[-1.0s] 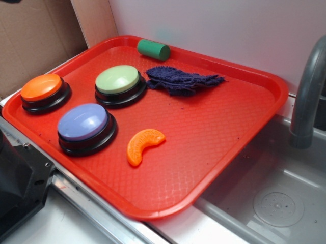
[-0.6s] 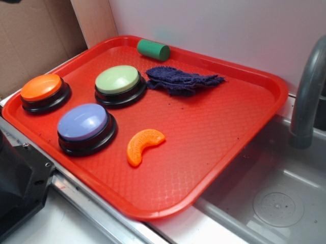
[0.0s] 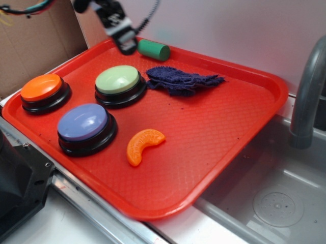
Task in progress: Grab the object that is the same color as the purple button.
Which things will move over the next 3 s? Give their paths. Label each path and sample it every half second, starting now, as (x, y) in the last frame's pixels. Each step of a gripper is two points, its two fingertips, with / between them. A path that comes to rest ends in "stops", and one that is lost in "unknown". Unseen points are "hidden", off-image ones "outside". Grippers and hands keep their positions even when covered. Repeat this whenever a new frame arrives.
dark purple cloth: (181, 81) (181, 81) (181, 81) (181, 81) (167, 70) (149, 56) (131, 42)
robot's right gripper: (100, 37)/(113, 56) (142, 44)/(155, 63) (159, 67)/(166, 89) (158, 68)/(164, 90) (169, 76)/(174, 95) (159, 83)/(163, 95) (116, 60)/(123, 65)

